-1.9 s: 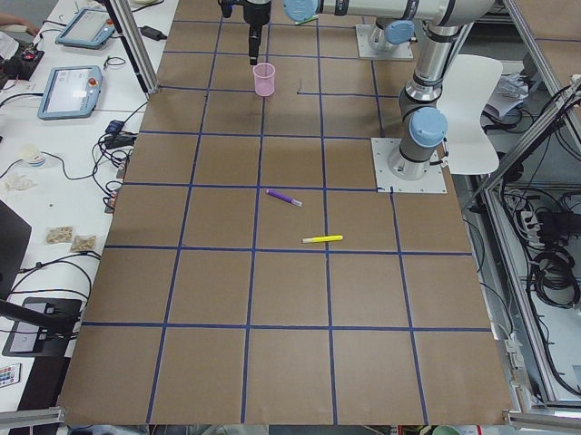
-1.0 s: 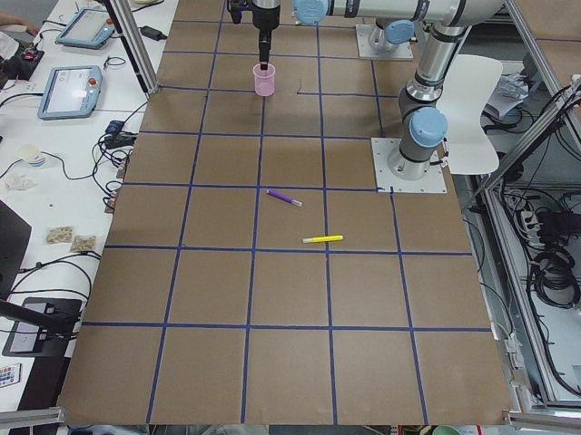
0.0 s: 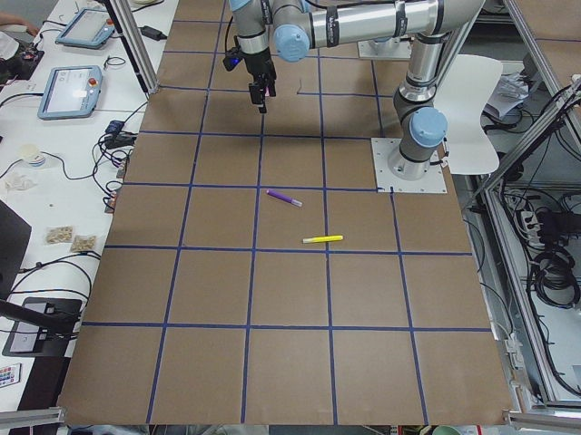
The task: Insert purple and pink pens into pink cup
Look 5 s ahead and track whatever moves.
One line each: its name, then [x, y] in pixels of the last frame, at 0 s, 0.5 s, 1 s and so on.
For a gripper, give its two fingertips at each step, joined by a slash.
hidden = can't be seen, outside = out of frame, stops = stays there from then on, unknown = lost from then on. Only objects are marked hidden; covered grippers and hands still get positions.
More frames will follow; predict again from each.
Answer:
left gripper: [263, 113]/[273, 96] [267, 167]/[280, 148] [264, 182]/[278, 164] [260, 193]/[275, 176] [263, 194]/[278, 178] [265, 196]/[280, 179] [267, 197]/[281, 180] [267, 199]/[281, 182] [267, 199]/[279, 184] [267, 199]/[278, 186] [268, 197]/[276, 188]

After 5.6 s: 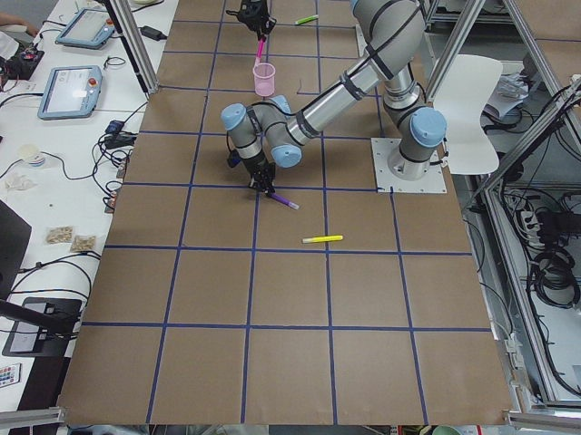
purple pen: [282, 200] [280, 193] [277, 185] [273, 168] [267, 144] [260, 116] [253, 87] [248, 62] [253, 62] [257, 66] [261, 70]
pink pen: [260, 52] [263, 57] [266, 63] [266, 68] [265, 75] stops
left gripper: [270, 195]/[273, 191] [267, 187]/[270, 183] [264, 179]/[267, 175] [259, 162]/[263, 159] [253, 137]/[257, 134] [247, 110]/[250, 107] [241, 79]/[244, 77] [237, 53]/[239, 51] [242, 53]/[244, 50] [247, 57]/[250, 55] [251, 63]/[254, 59]

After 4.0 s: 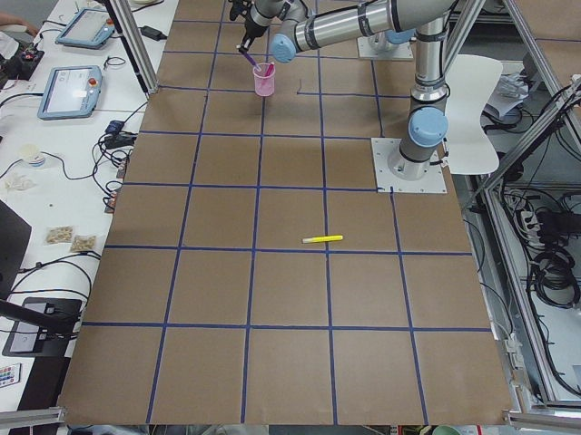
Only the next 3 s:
purple pen: [252, 62] [257, 66] [261, 70] [261, 73] stops
left gripper: [241, 53]/[244, 50] [247, 57]/[249, 55] [251, 62]/[254, 59] [251, 70]/[257, 59] [250, 77]/[260, 60] [255, 76]/[263, 60] [265, 70]/[268, 59]

